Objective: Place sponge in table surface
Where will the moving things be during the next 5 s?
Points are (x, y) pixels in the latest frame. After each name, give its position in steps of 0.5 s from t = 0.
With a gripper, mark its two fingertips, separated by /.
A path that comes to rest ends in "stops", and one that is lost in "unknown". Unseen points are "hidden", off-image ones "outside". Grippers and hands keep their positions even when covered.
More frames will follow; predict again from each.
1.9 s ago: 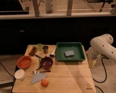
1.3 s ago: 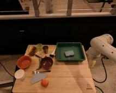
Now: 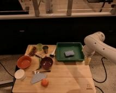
robot's right gripper: (86, 64)/(83, 52) (84, 63)/(81, 51) (83, 62)/(79, 51) (81, 60)/(77, 49) (80, 59)/(76, 48) (79, 58)/(74, 48) (78, 58)/(73, 48) (77, 58)/(72, 48) (76, 58)/(71, 48) (75, 58)/(71, 48) (75, 58)/(71, 49)

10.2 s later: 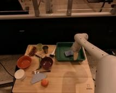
robot's right gripper: (74, 59)/(71, 50) (74, 58)/(71, 52) (74, 59)/(71, 50) (74, 59)/(71, 50) (73, 65)/(70, 56) (72, 68)/(69, 58) (72, 65)/(70, 56) (73, 61)/(71, 52) (74, 60)/(71, 50) (75, 58)/(72, 49) (74, 56)/(71, 47)

